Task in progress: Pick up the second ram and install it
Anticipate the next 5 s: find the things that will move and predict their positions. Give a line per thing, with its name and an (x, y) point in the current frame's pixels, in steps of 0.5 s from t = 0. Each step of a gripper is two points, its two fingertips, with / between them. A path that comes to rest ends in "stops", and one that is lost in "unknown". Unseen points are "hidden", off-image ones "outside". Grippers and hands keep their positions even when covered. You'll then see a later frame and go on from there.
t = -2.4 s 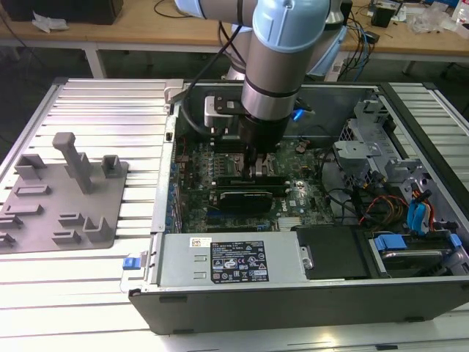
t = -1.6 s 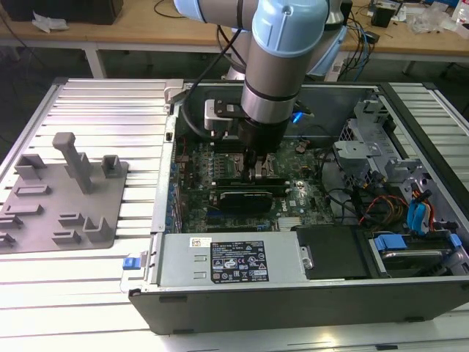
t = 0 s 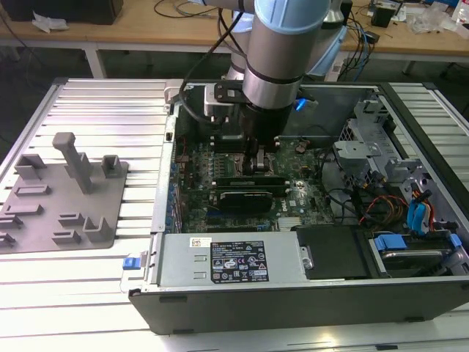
gripper: (245, 182)/(245, 185) (249, 180)/(250, 183) (252, 180)/(252, 183) (252, 182)/(252, 182) (252, 181)/(252, 181) (252, 180)/(252, 180) (252, 180)/(252, 180) (252, 179)/(252, 179) (252, 179)/(252, 179) (259, 179)/(259, 179) (266, 179)/(266, 179)

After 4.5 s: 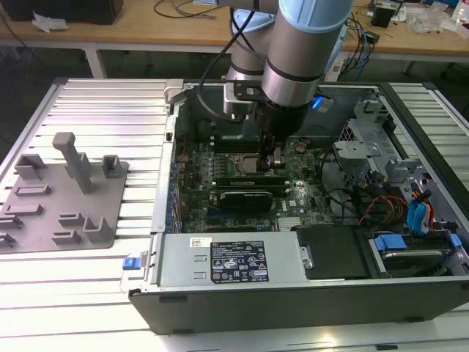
gripper: (259, 179)/(259, 179) (266, 179)/(266, 179) (273, 179)/(273, 179) (276, 179)/(276, 179) (277, 180)/(277, 180) (278, 182)/(278, 182) stops

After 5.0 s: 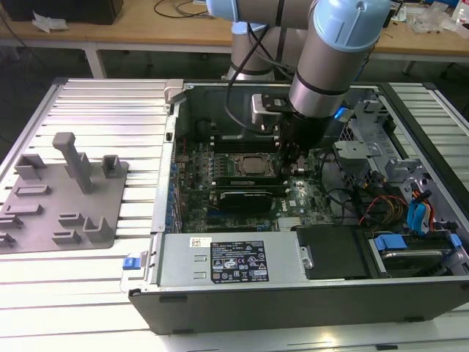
gripper: (279, 185)/(279, 185) (280, 180)/(280, 180) (276, 180)/(276, 180) (268, 180)/(268, 180) (262, 180)/(262, 180) (255, 180)/(255, 180) (248, 180)/(248, 180) (239, 181)/(239, 181) (234, 181)/(234, 181) (236, 183)/(236, 183) (236, 185)/(236, 185)

